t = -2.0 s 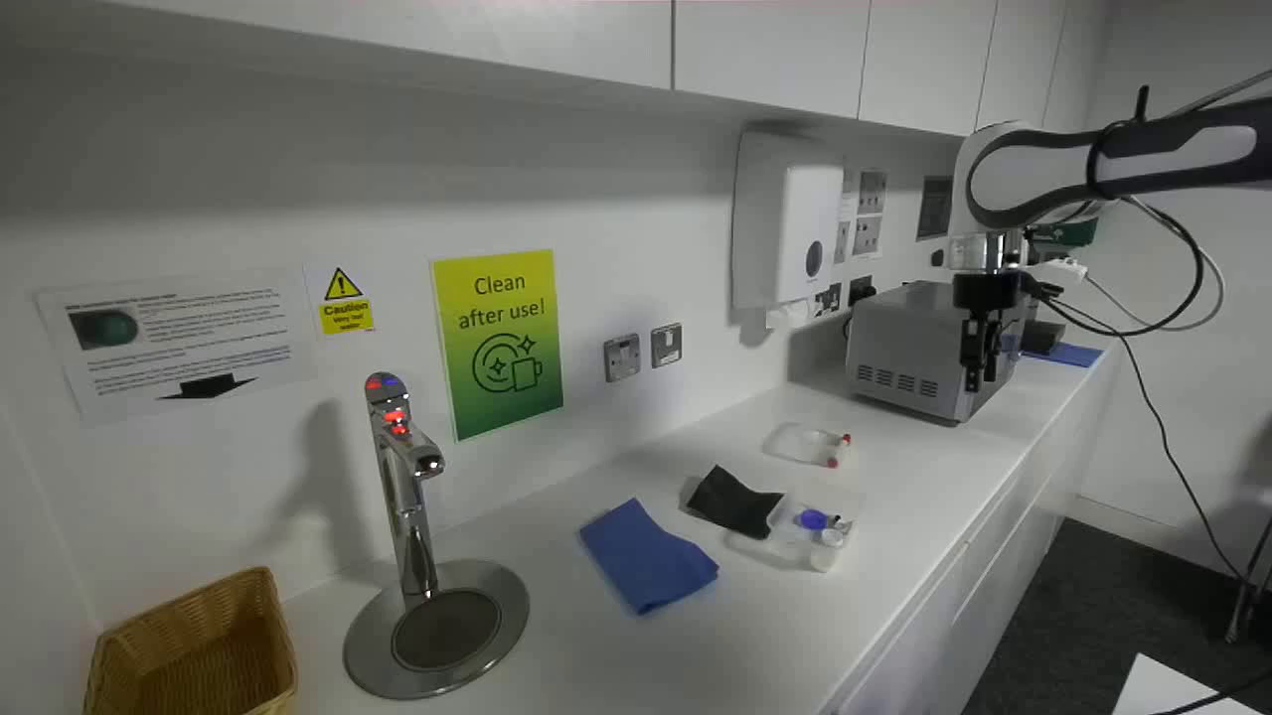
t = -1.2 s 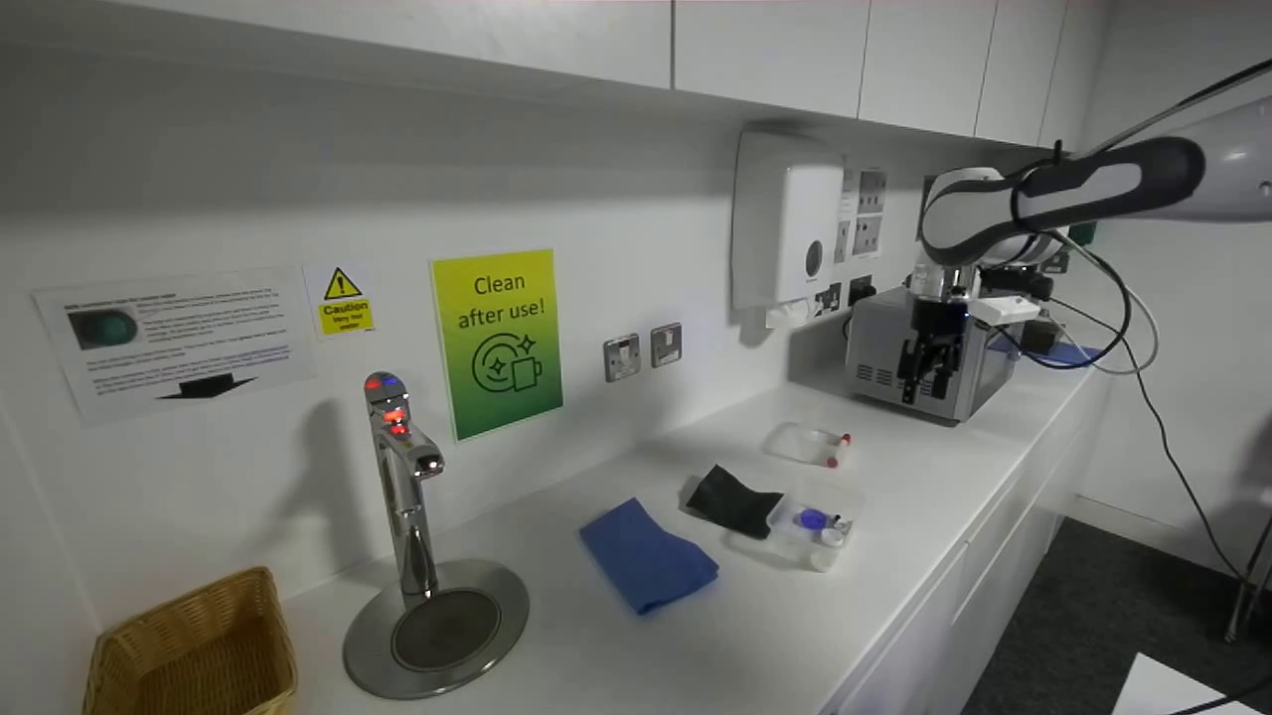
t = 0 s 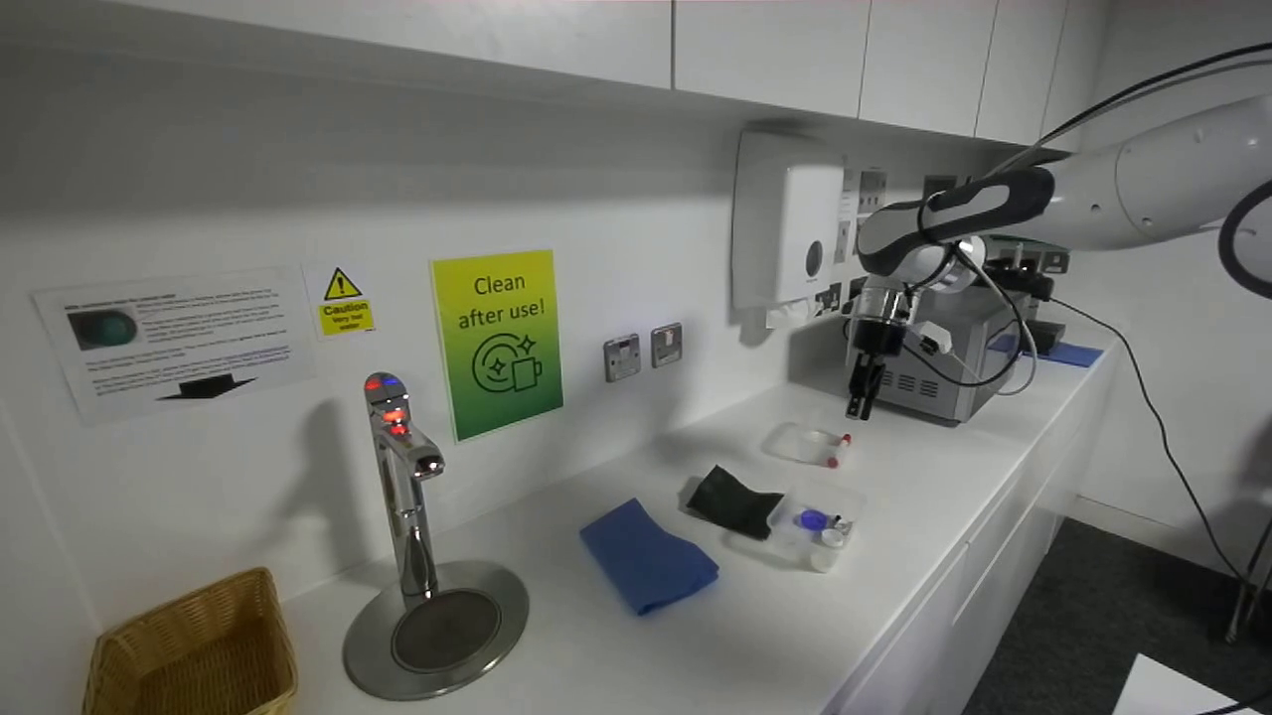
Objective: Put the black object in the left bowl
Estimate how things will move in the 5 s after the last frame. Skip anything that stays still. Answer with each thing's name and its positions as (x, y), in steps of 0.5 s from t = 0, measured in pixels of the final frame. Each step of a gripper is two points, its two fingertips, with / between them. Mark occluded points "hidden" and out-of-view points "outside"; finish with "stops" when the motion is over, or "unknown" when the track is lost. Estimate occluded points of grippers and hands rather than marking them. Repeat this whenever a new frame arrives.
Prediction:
gripper: (862, 419)/(853, 420) (861, 419)/(852, 420) (851, 435)/(836, 436) (826, 435)/(807, 436) (792, 423)/(777, 424) (787, 424)/(774, 424) (789, 426)/(776, 425) (774, 433)/(765, 431) (757, 443)/(747, 440) (746, 453)/(730, 451) (745, 463)/(728, 462)

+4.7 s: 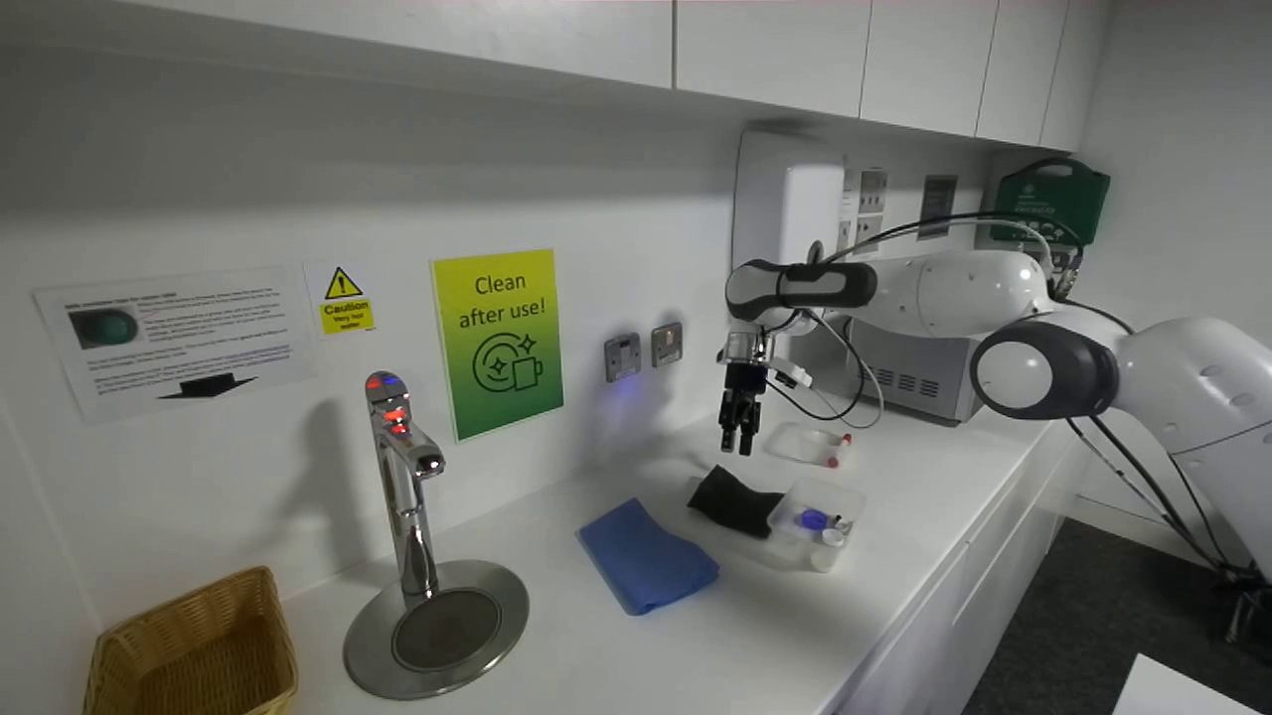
black scouring pad: (733, 503) (733, 503) (733, 503) (733, 503) (733, 505) (733, 512) (732, 506) (732, 496) (722, 486) (724, 464) (736, 454)
gripper: (744, 456)/(728, 454) (744, 465)/(727, 464) (739, 467)/(723, 466) (728, 473)/(712, 473) (728, 478)/(713, 478) (731, 482)/(725, 481) (737, 474)/(736, 474) (734, 460)/(734, 460) (723, 446)/(722, 446) (724, 425)/(724, 424) (734, 408)/(733, 408)

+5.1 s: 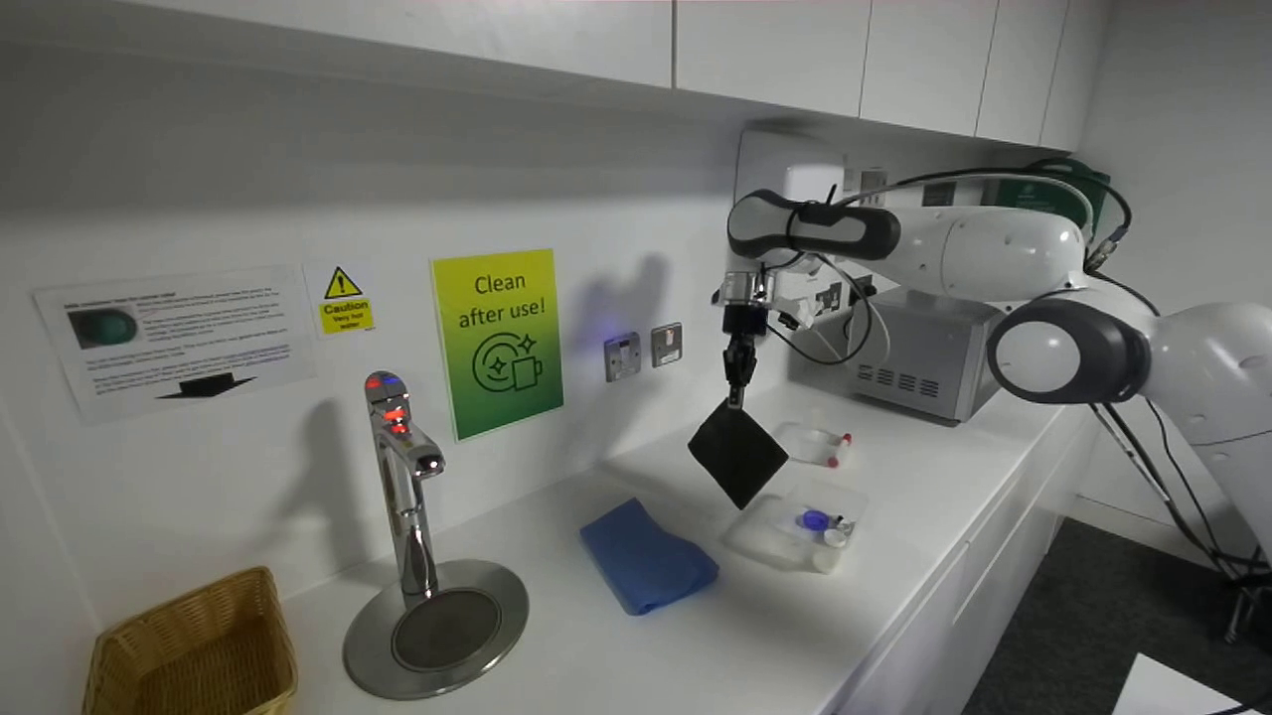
black scouring pad: (737, 453) (752, 468) (771, 463) (790, 458) (807, 453) (806, 458) (805, 462) (803, 463) (815, 467) (833, 470) (842, 469)
gripper: (735, 410)/(735, 410) (747, 423)/(746, 423) (759, 412)/(758, 412) (781, 408)/(781, 408) (800, 406)/(800, 406) (807, 414)/(806, 414) (804, 425)/(803, 425) (795, 421)/(795, 421) (803, 424)/(803, 424) (825, 423)/(825, 423) (830, 421)/(830, 421)

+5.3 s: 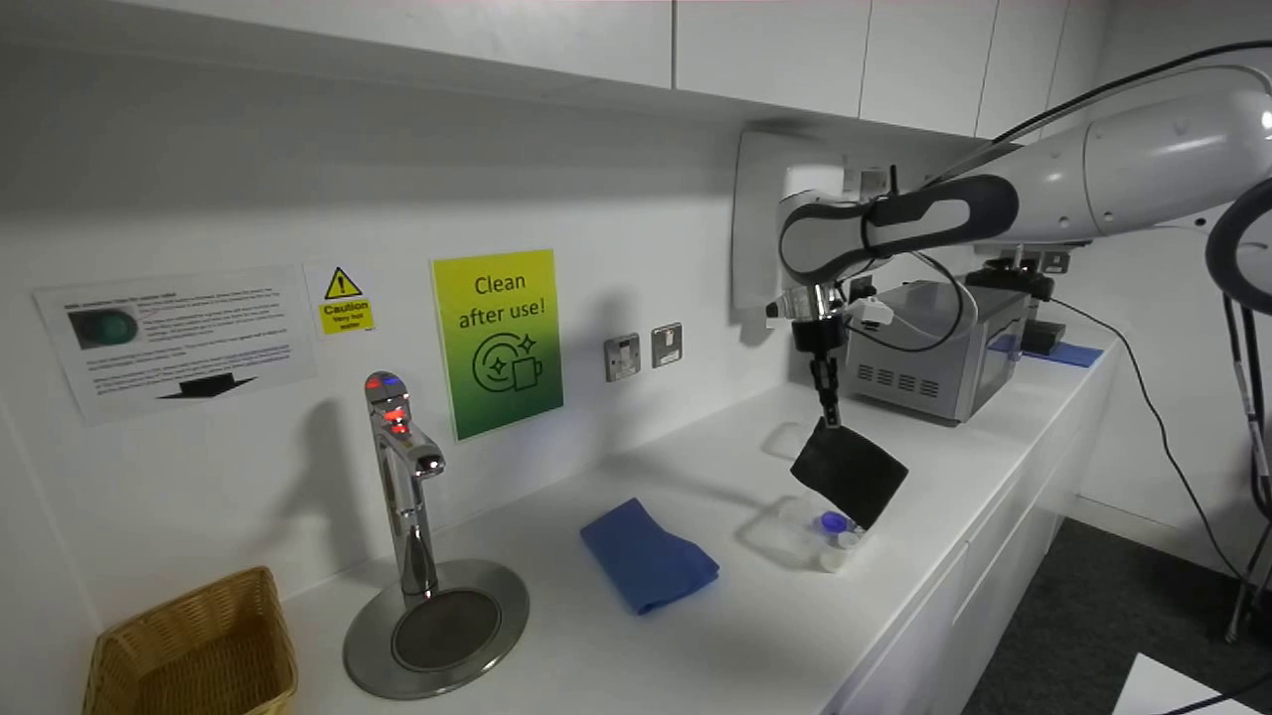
black scouring pad: (849, 473) (845, 471) (831, 444) (835, 434) (844, 437) (847, 440) (841, 444) (832, 450) (833, 457) (839, 471) (841, 478)
gripper: (834, 426)/(834, 427) (829, 425)/(829, 426) (817, 396)/(817, 396) (817, 389)/(818, 389) (827, 395)/(828, 395) (827, 397)/(828, 397) (820, 410)/(821, 410) (808, 414)/(809, 414) (805, 421)/(806, 421) (811, 437)/(812, 437) (812, 443)/(813, 443)

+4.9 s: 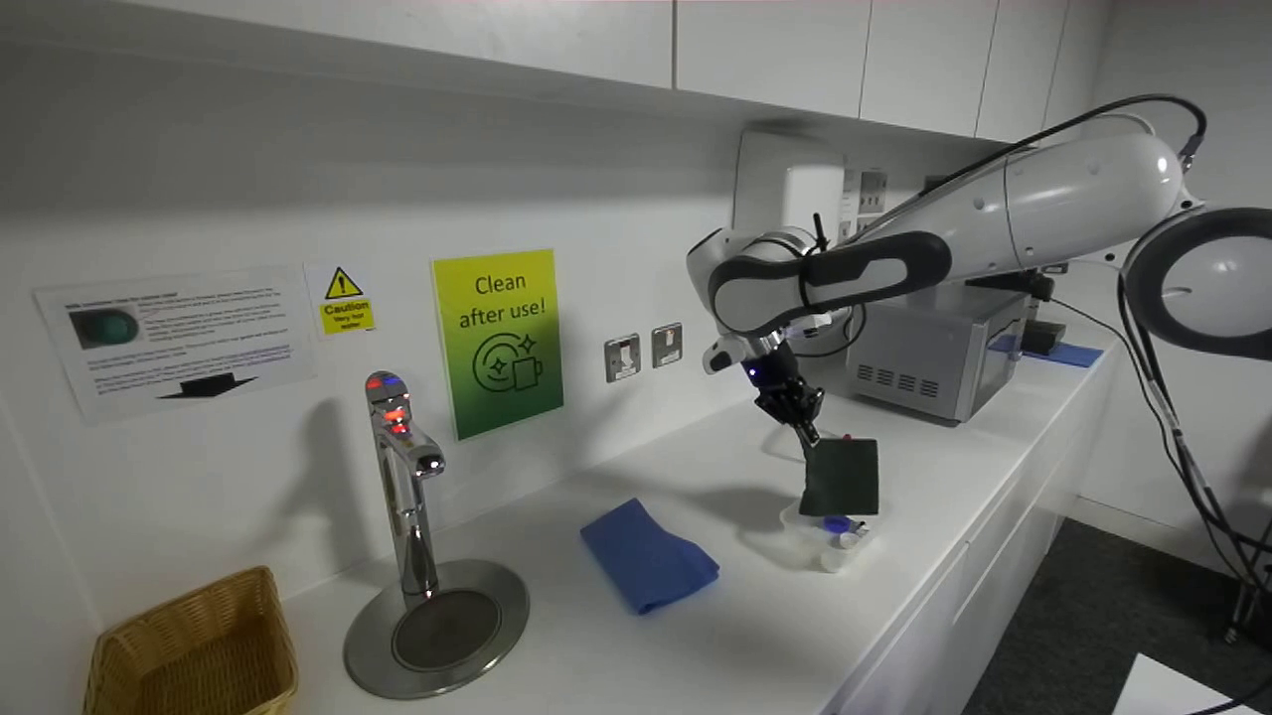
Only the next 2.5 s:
gripper: (812, 443)/(813, 443) (811, 450)/(812, 450) (801, 452)/(814, 454) (789, 443)/(822, 448) (784, 424)/(810, 432) (778, 414)/(793, 420)

